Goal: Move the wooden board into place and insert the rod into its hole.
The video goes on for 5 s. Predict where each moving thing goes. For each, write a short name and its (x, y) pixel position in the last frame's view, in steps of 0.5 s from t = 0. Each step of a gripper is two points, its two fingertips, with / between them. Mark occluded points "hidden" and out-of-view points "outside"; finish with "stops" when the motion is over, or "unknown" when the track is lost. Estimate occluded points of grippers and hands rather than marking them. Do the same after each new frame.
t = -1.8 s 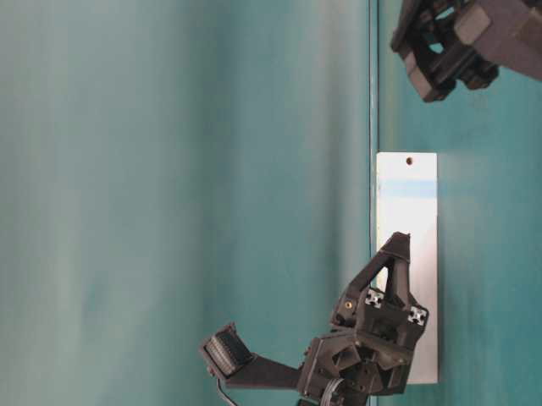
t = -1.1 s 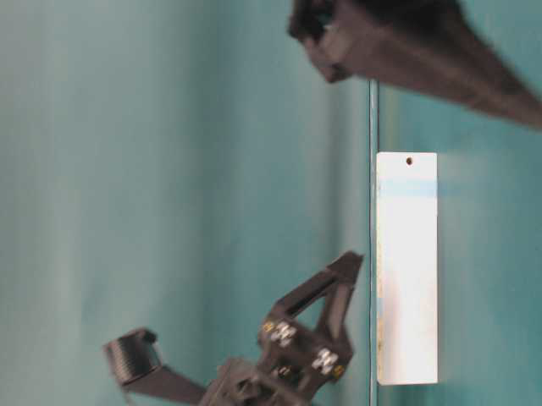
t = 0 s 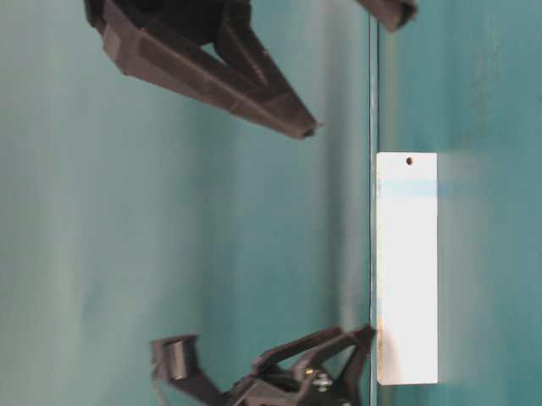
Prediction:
white wooden board: (407, 268) (407, 268) (408, 267) (393, 265) (376, 229) (385, 146) (416, 97) (461, 70) (503, 45) (509, 41) (513, 43)
left gripper: (371, 329)/(340, 330) (416, 311)/(371, 315) (439, 295)/(389, 303) (421, 284)/(376, 296) (407, 239)/(363, 254) (423, 142)/(376, 162) (456, 79)/(414, 96) (502, 37)/(469, 45) (540, 0)/(519, 0) (540, 0)/(536, 0) (540, 0)/(534, 0)
right gripper: (310, 130)/(403, 19) (314, 120)/(400, 11) (312, 115)/(393, 9) (268, 116)/(336, 13) (164, 114)/(215, 10) (48, 111)/(96, 3) outside outside outside outside outside

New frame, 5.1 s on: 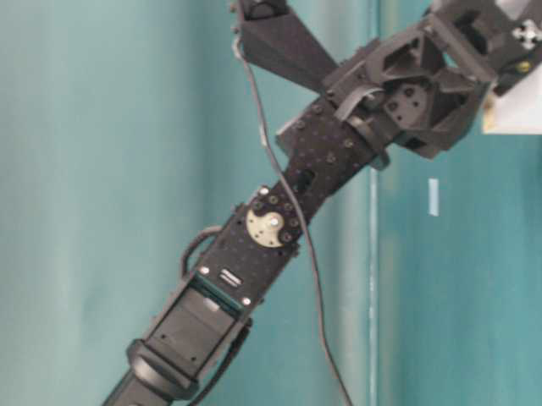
left gripper: (540, 0)/(534, 0) (540, 7)/(512, 22) (540, 45)/(508, 65) (540, 83)/(504, 108) (540, 74)/(504, 97) stops
right gripper: outside outside outside (65, 102)/(58, 7) (202, 105)/(222, 1) (416, 142)/(522, 40) (540, 203)/(540, 101) outside outside outside outside

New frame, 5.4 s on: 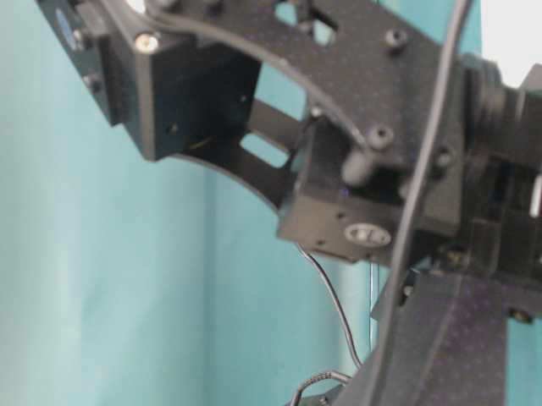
small wooden rod: hidden hidden hidden hidden (188, 266) (214, 211) (245, 144) (277, 76) (367, 73) (439, 75) (470, 77)
right gripper: outside outside outside outside (161, 301)/(174, 288) (187, 242)/(200, 230) (219, 168)/(232, 159) (251, 95)/(263, 88) (341, 93)/(354, 85) (412, 99)/(427, 89) (444, 101)/(459, 90)

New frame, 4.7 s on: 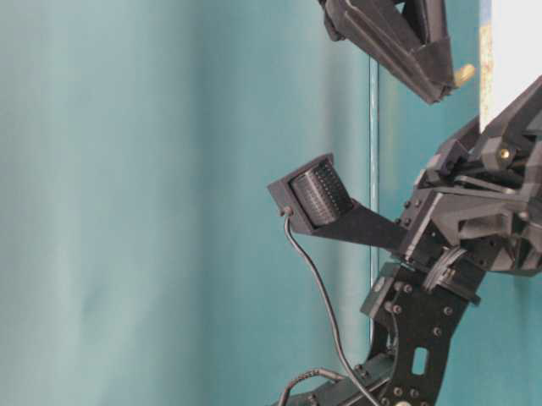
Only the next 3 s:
small wooden rod: (462, 76) (475, 77) hidden hidden hidden hidden (481, 65)
right gripper: (435, 101)/(451, 90) (449, 102)/(465, 91) (461, 94)/(478, 82) (473, 80)/(489, 68) (474, 80)/(491, 68) (460, 78)/(480, 62) (387, 67)/(423, 34)

